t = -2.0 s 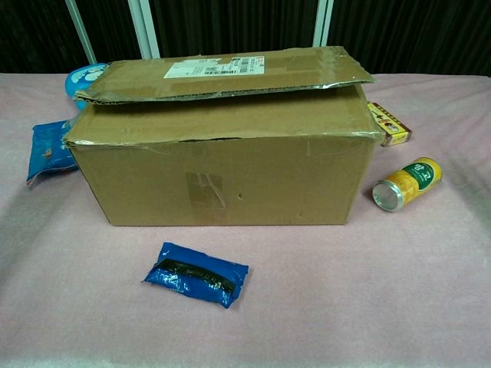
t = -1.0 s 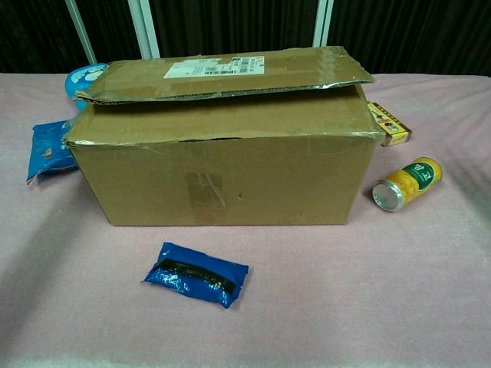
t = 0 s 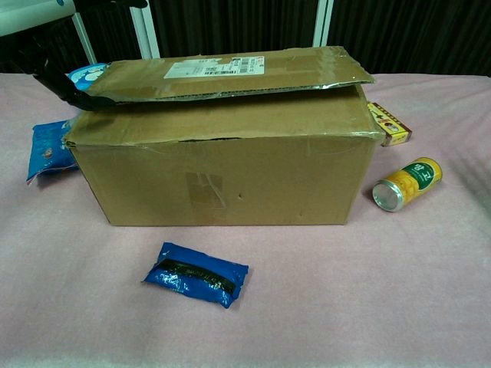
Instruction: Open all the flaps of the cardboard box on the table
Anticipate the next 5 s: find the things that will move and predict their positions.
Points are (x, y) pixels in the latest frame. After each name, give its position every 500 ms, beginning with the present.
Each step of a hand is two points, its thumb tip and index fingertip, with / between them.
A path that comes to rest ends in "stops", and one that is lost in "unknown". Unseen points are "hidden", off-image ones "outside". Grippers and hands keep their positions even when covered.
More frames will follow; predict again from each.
brown cardboard box: (225, 136) (225, 136) (225, 130) (225, 123) (225, 123) (225, 137) stops
left robot hand: (114, 103)/(145, 5) (127, 110)/(160, 24) (138, 48)/(161, 0) (137, 3)/(157, 0) outside outside outside outside outside outside outside
right robot hand: outside outside outside outside outside outside outside outside (423, 13)/(417, 3) (335, 23)/(326, 12) (308, 43)/(299, 38)

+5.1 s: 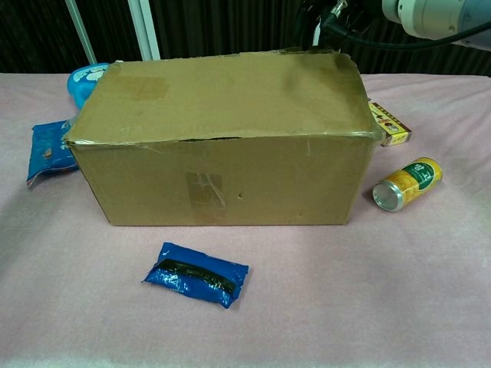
brown cardboard box: (225, 137) (225, 136) (225, 136) (224, 138) (224, 123) (223, 115) (221, 113) (219, 112) (225, 134) (228, 158) (227, 170)
right robot hand: (306, 48)/(296, 44) (306, 56)/(294, 55) (308, 58)/(295, 60) (311, 54)/(296, 55) (323, 31)/(301, 17) outside outside outside (410, 15)/(417, 44) outside outside

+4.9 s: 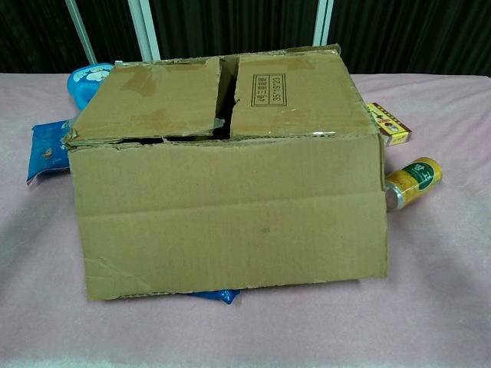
left robot hand: outside outside (154, 63)/(192, 9) (195, 52)/(228, 47) (220, 61)/(235, 89) (225, 76)/(230, 118) (230, 64)/(231, 92) (198, 14)/(209, 41) outside outside outside

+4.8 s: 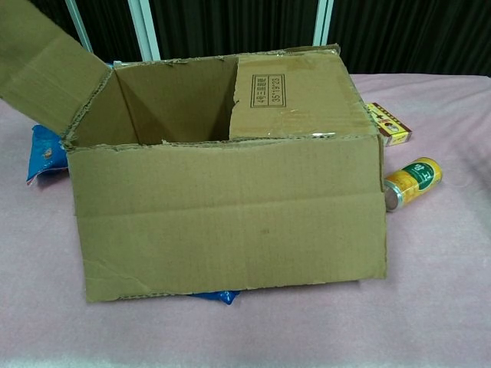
brown cardboard box: (218, 166) (223, 172) (223, 172) (223, 172) (223, 172) (223, 172) (229, 172) (238, 172) (238, 171) stops
right robot hand: outside outside outside (397, 54)/(350, 9) (280, 67)/(227, 50) (246, 76)/(227, 100) (249, 86)/(240, 107) (258, 70)/(250, 90) (271, 50)/(256, 65) (292, 31)/(267, 38) (346, 16)/(315, 16)

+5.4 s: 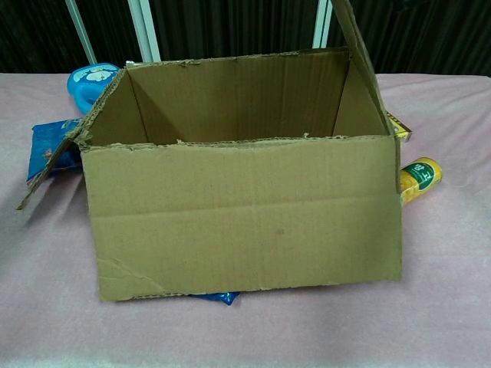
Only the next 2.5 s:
brown cardboard box: (239, 169) (245, 164) (246, 164) (249, 165) (244, 170) (241, 173)

